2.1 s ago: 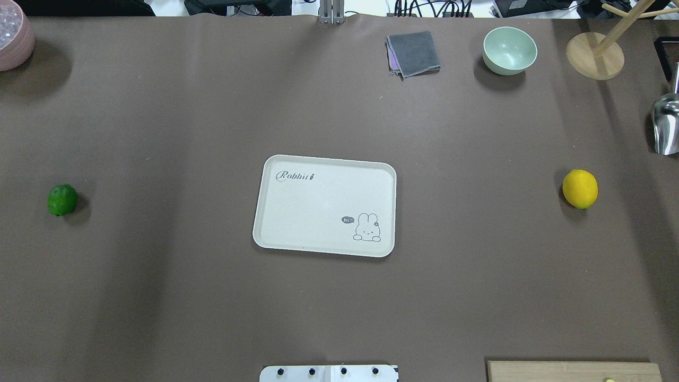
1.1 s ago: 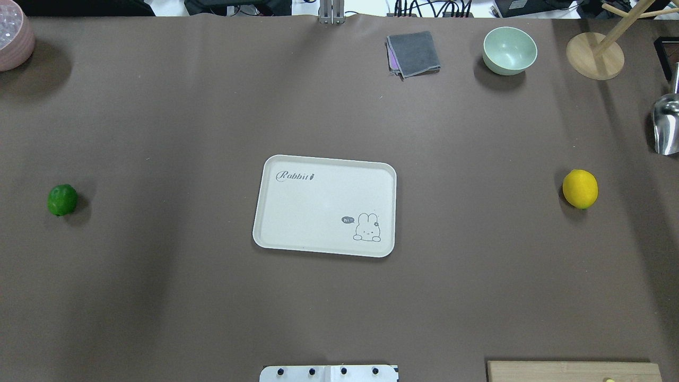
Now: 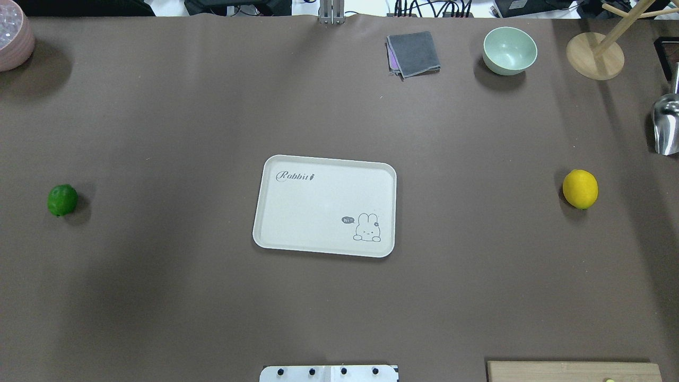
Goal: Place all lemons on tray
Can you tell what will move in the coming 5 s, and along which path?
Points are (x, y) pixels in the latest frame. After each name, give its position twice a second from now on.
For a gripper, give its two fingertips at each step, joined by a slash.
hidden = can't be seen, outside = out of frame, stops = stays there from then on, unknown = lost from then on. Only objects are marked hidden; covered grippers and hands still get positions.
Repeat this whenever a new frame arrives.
green lemon: (63, 199) (63, 199) (63, 199) (63, 199) (63, 199) (64, 199) (67, 198) (72, 196) (106, 175) (144, 160) (202, 171)
yellow lemon: (579, 189) (579, 189) (579, 189) (579, 189) (579, 189) (579, 189) (579, 189) (579, 188) (575, 173) (560, 163) (478, 176)
robot's left gripper: outside outside outside/(30, 189) (14, 204)/(56, 198) (26, 207)/(65, 201) (36, 203)/(73, 197) (51, 200)/(74, 196) (59, 197)/(79, 193) (78, 185)/(99, 181) (133, 158)/(156, 154) (204, 168)/(227, 164)
robot's right gripper: outside outside (633, 160)/(673, 162) (593, 171)/(632, 172) (579, 182)/(618, 181) (570, 186)/(607, 184) (569, 189)/(606, 187) (562, 188)/(597, 186) (570, 186)/(595, 186) (548, 156)/(574, 157) (431, 155)/(458, 156)

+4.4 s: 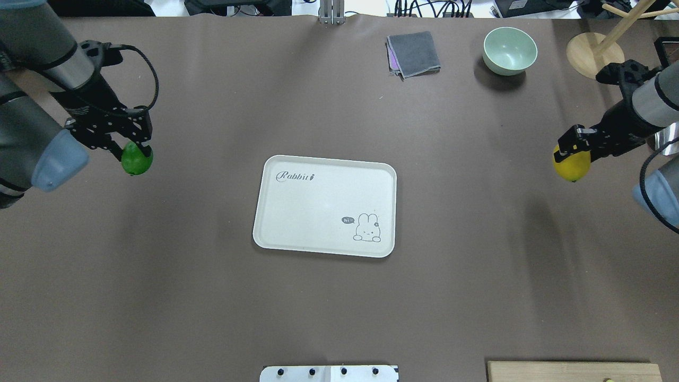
green lemon: (136, 158) (193, 169) (251, 180) (286, 192) (300, 203) stops
yellow lemon: (572, 161) (490, 174) (409, 188) (367, 195) stops
robot's left gripper: (122, 158)/(145, 155) (195, 167)/(218, 163) (249, 178)/(270, 171) (285, 198)/(304, 189) (291, 204)/(311, 195) (279, 199)/(316, 182) (239, 172)/(277, 157) (132, 142)/(171, 132) (5, 145)/(45, 142) outside outside
robot's right gripper: (557, 160)/(583, 161) (449, 153)/(476, 154) (365, 178)/(391, 178) (354, 199)/(380, 200) (346, 195)/(381, 198) (381, 149)/(420, 157) (519, 89)/(559, 103) outside outside outside outside

